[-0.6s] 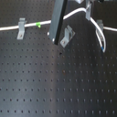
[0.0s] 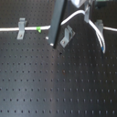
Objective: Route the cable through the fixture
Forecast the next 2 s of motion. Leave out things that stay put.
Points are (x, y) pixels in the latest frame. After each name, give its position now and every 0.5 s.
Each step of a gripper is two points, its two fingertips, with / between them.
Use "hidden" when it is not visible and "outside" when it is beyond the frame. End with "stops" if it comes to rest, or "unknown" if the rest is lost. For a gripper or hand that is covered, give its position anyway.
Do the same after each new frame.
white cable: (77, 12) (67, 14) (67, 13) (63, 10) (58, 8)
robot gripper: (87, 22)/(89, 21) (73, 25)/(76, 23) (72, 23)/(75, 22) (68, 21)/(70, 19) (63, 19)/(65, 18)

